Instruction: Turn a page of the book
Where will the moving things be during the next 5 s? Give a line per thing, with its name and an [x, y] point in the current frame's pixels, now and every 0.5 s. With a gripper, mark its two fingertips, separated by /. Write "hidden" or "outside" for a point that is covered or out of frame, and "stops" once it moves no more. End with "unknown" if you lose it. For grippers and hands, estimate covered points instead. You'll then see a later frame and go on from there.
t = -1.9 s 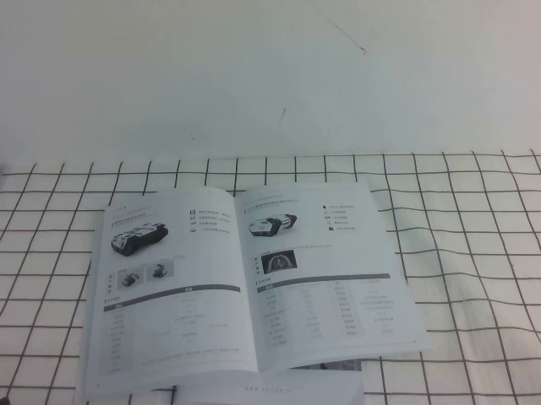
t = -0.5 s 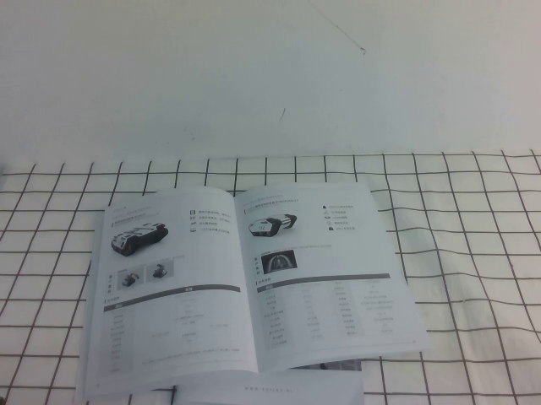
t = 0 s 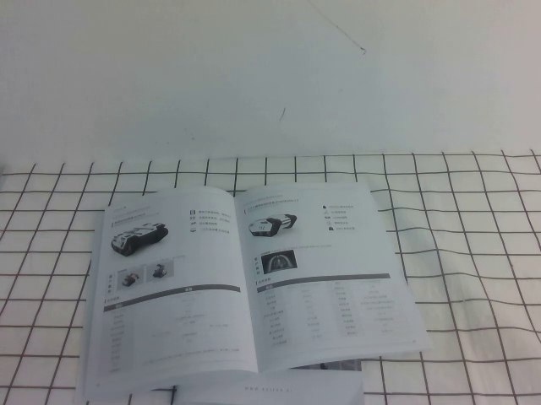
robot's left gripper: outside outside outside outside outside outside [103, 286]/[103, 286] [189, 277]/[189, 277] [202, 302]/[202, 302] stops
robot's right gripper: outside outside outside outside outside outside outside [523, 248]/[523, 248] [465, 247]/[465, 246] [389, 263]/[410, 251] [381, 272]/[409, 267]

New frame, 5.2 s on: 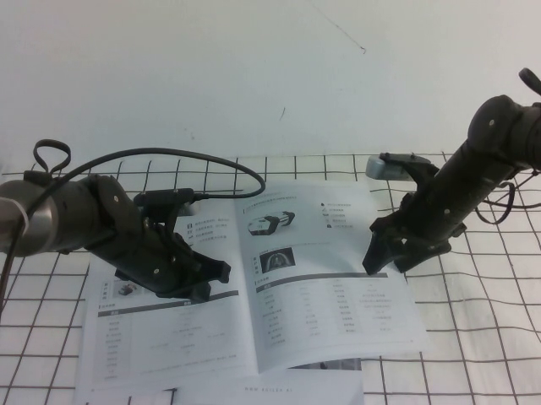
printed book page: [324, 273] [324, 273] [322, 271] [315, 264] [299, 250] [284, 235] [288, 230] [291, 228] [287, 226] [265, 224] [246, 230]
robot's left gripper: [204, 304]/[204, 304] [204, 304]/[204, 304] [205, 305]/[205, 305] [205, 305]/[205, 305] [205, 305]/[205, 305] [208, 303]/[208, 303] [209, 300]/[209, 300] [213, 272]/[213, 272] [300, 347]/[301, 347] [367, 343]/[367, 343] [276, 308]/[277, 308]
robot's right gripper: [373, 269]/[400, 268] [366, 267]/[392, 268] [379, 273]/[406, 270] [353, 266]/[377, 265] [329, 257]/[351, 261] [309, 219]/[327, 227] [296, 178]/[311, 187] [286, 180]/[302, 188] [281, 177]/[296, 187] [252, 192]/[268, 200] [252, 171]/[267, 177]

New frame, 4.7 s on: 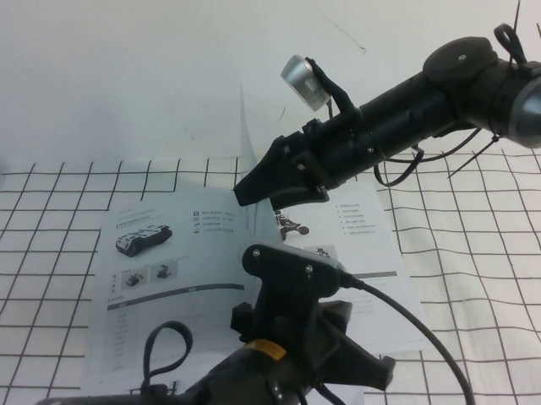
open white book: [254, 280] [254, 280] [254, 280] [254, 280] [254, 286] [253, 291] stops
printed book page: [255, 224] [240, 235] [197, 244] [177, 269] [175, 285] stops
robot's left gripper: [342, 315]/[342, 315] [261, 314]/[261, 314] [241, 333]/[241, 333] [239, 337]/[239, 337] [233, 332]/[233, 332] [205, 310]/[205, 310] [217, 350]/[217, 350] [226, 277]/[226, 277] [142, 229]/[142, 229] [47, 284]/[47, 284] [86, 316]/[86, 316]
robot's right gripper: [251, 190]/[267, 198] [263, 159]/[278, 158] [346, 195]/[347, 194] [358, 286]/[358, 286] [375, 345]/[375, 345] [358, 336]/[358, 336] [350, 313]/[350, 313] [407, 203]/[407, 203] outside outside outside

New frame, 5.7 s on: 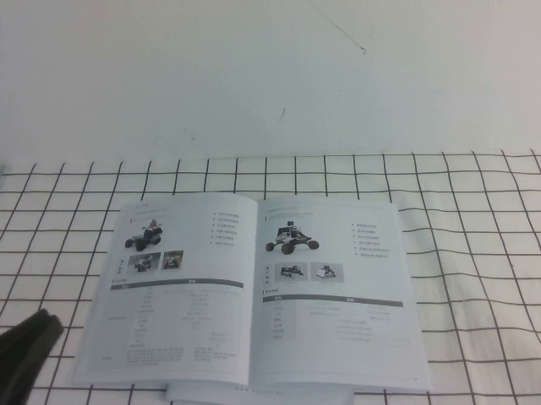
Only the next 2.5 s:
robot's left gripper: [57, 316]/[57, 316] outside outside outside stops

